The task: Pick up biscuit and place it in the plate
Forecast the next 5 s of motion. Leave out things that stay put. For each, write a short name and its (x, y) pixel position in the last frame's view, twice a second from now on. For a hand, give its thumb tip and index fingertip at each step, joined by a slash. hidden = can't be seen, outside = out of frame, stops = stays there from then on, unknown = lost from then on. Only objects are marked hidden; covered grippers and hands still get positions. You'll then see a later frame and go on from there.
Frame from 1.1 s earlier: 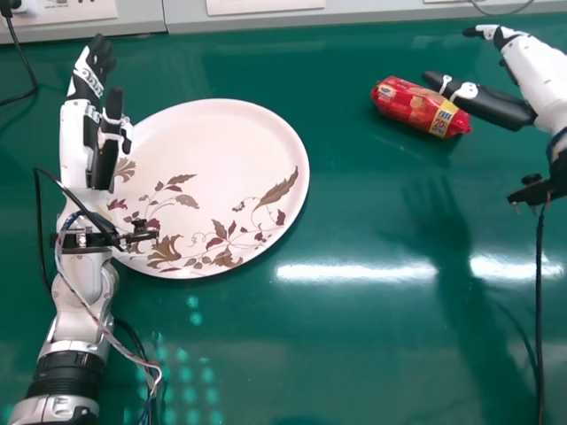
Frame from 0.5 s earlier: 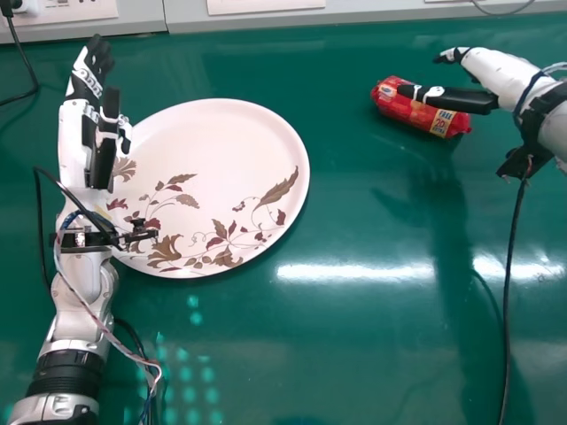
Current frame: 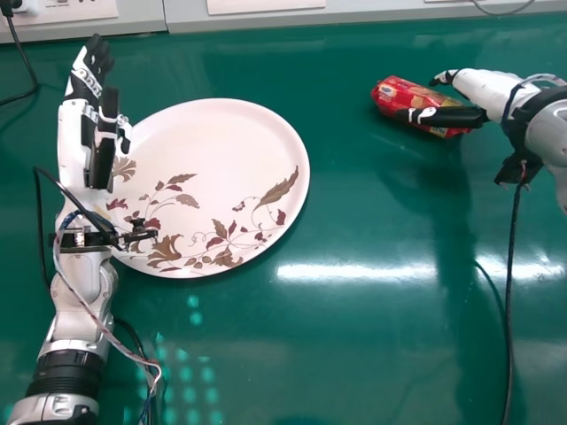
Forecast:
red biscuit packet: (421, 107) (421, 107) (421, 107) (421, 107) (425, 100) (426, 92) (392, 90) (318, 87) (245, 83) (208, 108) (172, 134)
left robot hand: (111, 89)/(97, 35) (110, 88)/(96, 35) (108, 88)/(96, 35) (107, 88)/(96, 35) (103, 85)/(91, 28) (100, 83)/(87, 22) (100, 83)/(86, 23) (98, 84)/(85, 24) stops
right robot hand: (394, 114)/(430, 83) (398, 118)/(434, 86) (402, 122)/(438, 88) (406, 127)/(442, 90) (408, 125)/(443, 85) (415, 109)/(442, 77) (383, 109)/(410, 73) (311, 109)/(337, 66) (239, 109)/(265, 60) (204, 131)/(227, 86) (168, 154)/(189, 112)

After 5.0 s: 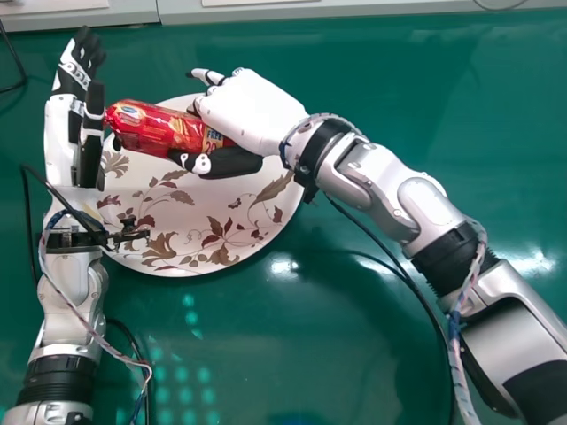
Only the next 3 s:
red biscuit packet: (172, 134) (186, 145) (200, 156) (206, 157) (204, 161) stops
left robot hand: (96, 82)/(86, 27) (95, 82)/(84, 26) (93, 82)/(83, 24) (93, 81)/(82, 22) (94, 91)/(84, 28) (100, 107)/(93, 46) (107, 112)/(100, 58)
right robot hand: (168, 154)/(189, 112) (178, 160)/(194, 109) (188, 167)/(199, 107) (200, 164)/(203, 86) (262, 132)/(285, 67) (325, 119)/(355, 81) (351, 112)/(375, 86)

